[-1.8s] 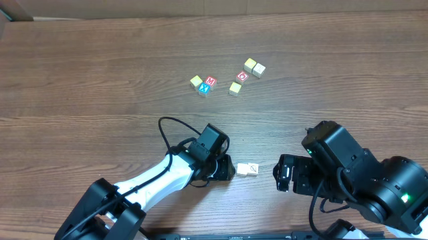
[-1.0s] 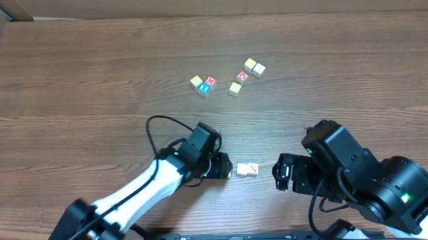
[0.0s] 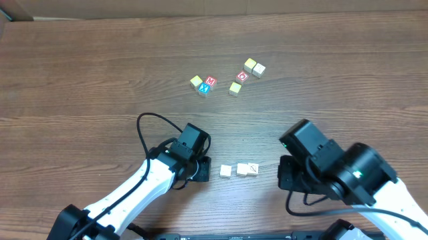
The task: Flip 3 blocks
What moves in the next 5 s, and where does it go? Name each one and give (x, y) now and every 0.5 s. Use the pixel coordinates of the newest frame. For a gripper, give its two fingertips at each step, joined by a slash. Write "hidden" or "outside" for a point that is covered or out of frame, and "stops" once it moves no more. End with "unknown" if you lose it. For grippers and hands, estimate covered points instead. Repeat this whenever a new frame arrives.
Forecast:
robot's left gripper: (202, 170)/(202, 170) (210, 172)/(210, 172) (216, 175)/(216, 175) (218, 172)/(218, 172) (220, 170)/(220, 170) (220, 170)/(220, 170) (214, 184)/(214, 184) (223, 180)/(223, 180) (225, 180)/(225, 180) (232, 182)/(232, 182) (234, 179)/(234, 179)
robot's right gripper: (283, 177)/(287, 177) (280, 184)/(280, 184) (282, 192)/(282, 192) (281, 193)/(281, 193) (280, 193)/(280, 193) (281, 194)/(281, 194) stops

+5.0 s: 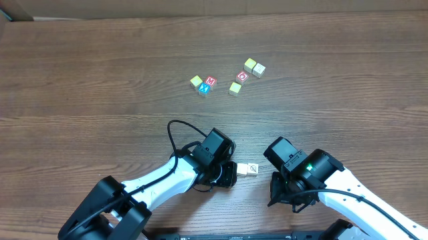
robot's left gripper: (234, 179)/(234, 179) (228, 189)/(228, 189) (210, 181)/(211, 181) (208, 167)/(208, 167) (216, 165)/(216, 165) (222, 167)/(222, 167) (223, 168)/(223, 168) (219, 173)/(219, 173) (206, 174)/(206, 174) (201, 169)/(201, 169) (201, 169)/(201, 169)
robot's right gripper: (282, 196)/(282, 196) (282, 196)/(282, 196) (278, 190)/(278, 190) (278, 190)/(278, 190) (277, 190)/(277, 190) (277, 191)/(277, 191) (276, 191)/(276, 191) (276, 188)/(276, 188) (268, 177)/(268, 177) (263, 164)/(263, 164) (259, 156)/(259, 156)

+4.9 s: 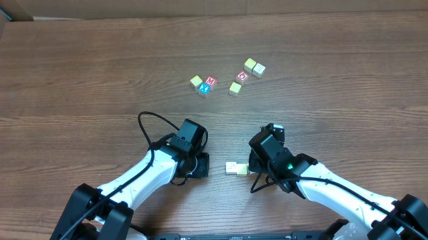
robot's left gripper: (201, 169)/(201, 169) (201, 169)/(201, 169) (201, 169)/(201, 169) (202, 170)/(202, 170) (207, 171)/(207, 171) (217, 154)/(217, 154) (226, 159)/(226, 159) (229, 159)/(229, 159) (231, 160)/(231, 160) stops
robot's right gripper: (258, 155)/(258, 155) (259, 164)/(259, 164) (259, 167)/(259, 167) (264, 174)/(264, 174) (258, 172)/(258, 172) (261, 175)/(261, 175) (262, 177)/(262, 177) stops

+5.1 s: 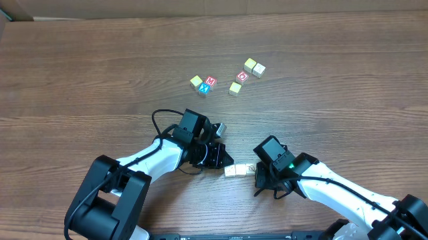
robot's left gripper: (231, 163)/(231, 163) (219, 148)/(219, 148) (194, 161)/(194, 161) (204, 168)/(204, 168) (211, 173)/(211, 173) (219, 171)/(219, 171) (220, 169)/(220, 169) (222, 174)/(222, 174) (225, 175)/(225, 175) (225, 175)/(225, 175) (221, 174)/(221, 174)
robot's right gripper: (264, 180)/(264, 180) (264, 180)/(264, 180) (263, 176)/(263, 176) (260, 168)/(260, 168) (260, 168)/(260, 168) (260, 169)/(260, 169) (260, 169)/(260, 169) (260, 170)/(260, 170) (261, 170)/(261, 170) (259, 173)/(259, 173) (256, 178)/(256, 178)

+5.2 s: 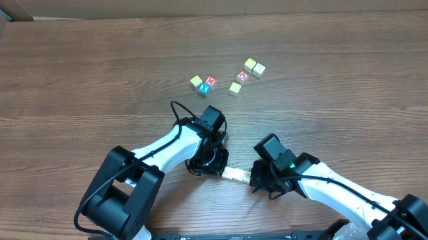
white block with circle symbol: (247, 177) (247, 178) (246, 178) (246, 179) (247, 180) (246, 180) (245, 181) (244, 182) (243, 182) stops
robot's left gripper: (220, 173)/(220, 173) (215, 168)/(215, 168) (213, 164)/(213, 164) (215, 165)/(215, 165) (221, 171)/(221, 171) (220, 171)/(220, 171) (220, 169)/(220, 169) (221, 166)/(221, 166) (222, 164)/(222, 164) (223, 162)/(223, 162) (224, 160)/(224, 160)
robot's right gripper: (255, 182)/(255, 182) (254, 187)/(254, 187) (252, 184)/(252, 184) (252, 184)/(252, 184) (253, 185)/(253, 185) (252, 186)/(252, 186) (251, 188)/(251, 188) (246, 193)/(246, 193) (245, 195)/(245, 195) (243, 196)/(244, 196) (241, 198)/(241, 198)

